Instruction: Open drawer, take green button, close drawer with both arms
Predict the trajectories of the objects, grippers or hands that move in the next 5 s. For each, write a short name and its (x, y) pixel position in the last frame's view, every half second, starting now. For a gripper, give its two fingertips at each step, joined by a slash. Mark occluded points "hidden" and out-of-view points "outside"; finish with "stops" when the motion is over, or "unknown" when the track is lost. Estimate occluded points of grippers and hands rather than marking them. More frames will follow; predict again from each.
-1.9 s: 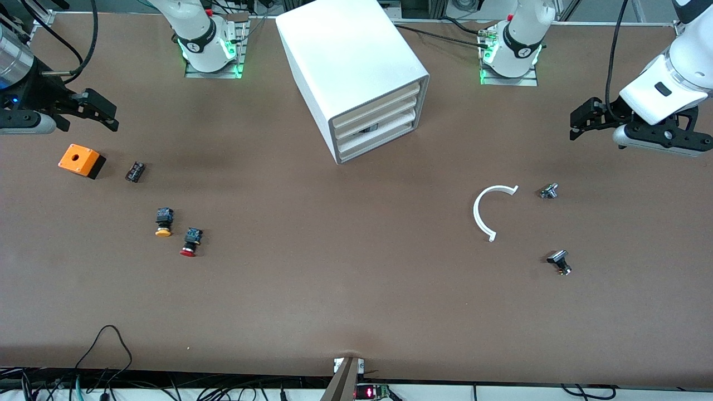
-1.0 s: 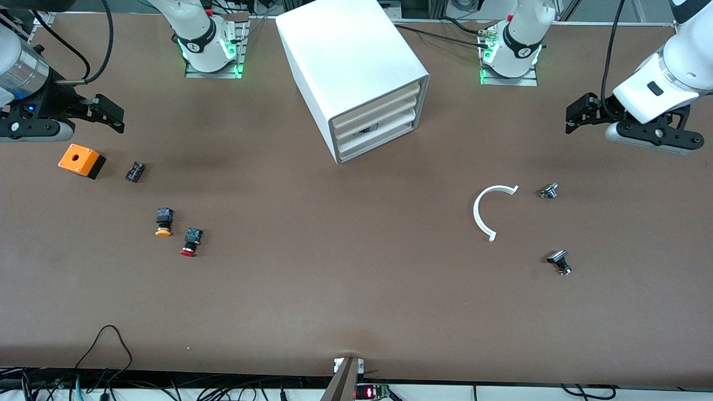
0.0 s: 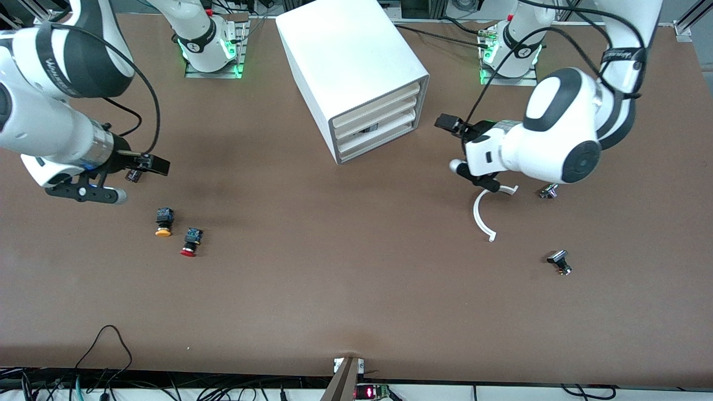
white drawer: (371, 125) (371, 125) (371, 125) (371, 125) (371, 125) (371, 125) (375, 130) (379, 138) (384, 145) stops
green button: (368, 130) (368, 130) (368, 130) (368, 130) (368, 130) (368, 130) (372, 138) (377, 149) (382, 160) stops
robot's left gripper: (436, 122)/(462, 137) (411, 133)/(427, 149) (402, 134)/(409, 143) (393, 133)/(401, 143) (388, 127)/(393, 138) (381, 123)/(383, 128) (386, 131)/(387, 133) (397, 152)/(398, 154) (402, 162)/(404, 167) (418, 162)/(428, 178) (455, 159)/(477, 173)
robot's right gripper: (127, 166)/(165, 172) (159, 171)/(194, 183) (177, 183)/(211, 197) (196, 185)/(228, 201) (211, 186)/(242, 203) (215, 195)/(245, 213) (220, 198)/(250, 216) (245, 195)/(273, 216) (303, 186)/(325, 211) (350, 170)/(367, 197) (374, 152)/(389, 178)

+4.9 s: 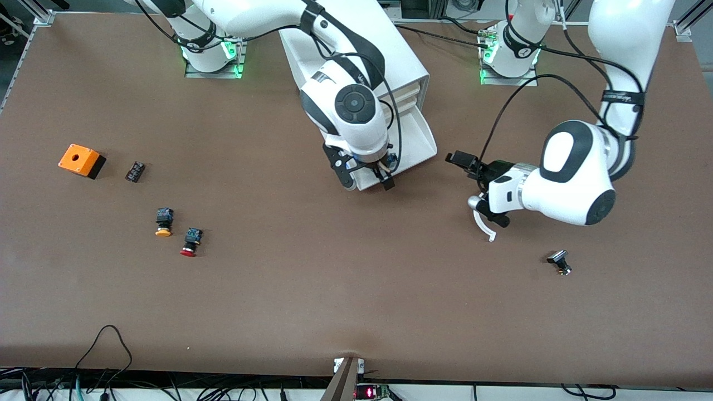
white drawer: (385, 147) (385, 147) (385, 147) (385, 147) (385, 147) (385, 147) (385, 147) (384, 145) (377, 133) (372, 126) (371, 125)
green button: (383, 163) (383, 163) (375, 167) (367, 171) (359, 176) (285, 214) (227, 239) (221, 243) stops
robot's left gripper: (446, 157)/(465, 173) (472, 163)/(502, 169) (478, 162)/(514, 155) (488, 176)/(524, 167) (480, 178)/(515, 170) (433, 185)/(463, 177) (405, 192)/(431, 182) (393, 185)/(419, 175) (379, 165)/(405, 156) (366, 151)/(391, 141) (361, 145)/(386, 134)
robot's right gripper: (369, 157)/(384, 183) (380, 145)/(394, 170) (380, 148)/(392, 167) (382, 154)/(388, 162) (356, 166)/(364, 175) (285, 195)/(297, 199) (223, 224)/(235, 225) (210, 239)/(221, 238) (207, 238)/(226, 236) (173, 241)/(207, 237) (140, 217)/(177, 212)

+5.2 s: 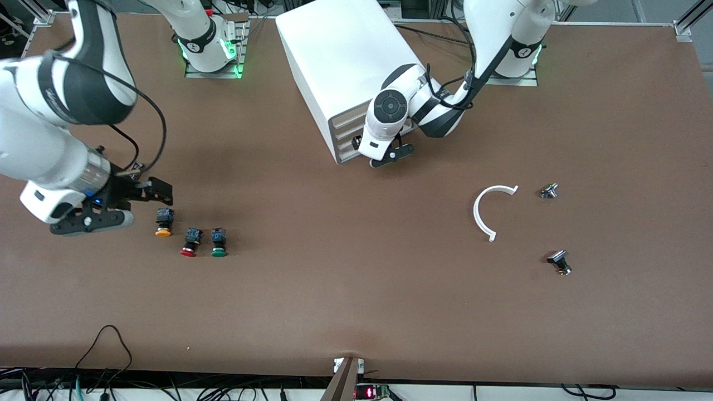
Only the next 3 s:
robot's left gripper: (361, 145)/(386, 134) (364, 145)/(389, 134) (397, 149)/(427, 140) (462, 145)/(499, 141) (560, 147)/(600, 155) (597, 170)/(642, 177) (584, 167)/(629, 172)
robot's right gripper: (131, 208)/(169, 202) (79, 167)/(121, 163) (76, 127)/(118, 125) (78, 118)/(120, 120) (76, 114)/(118, 119) (73, 115)/(116, 119) (70, 115)/(113, 119)

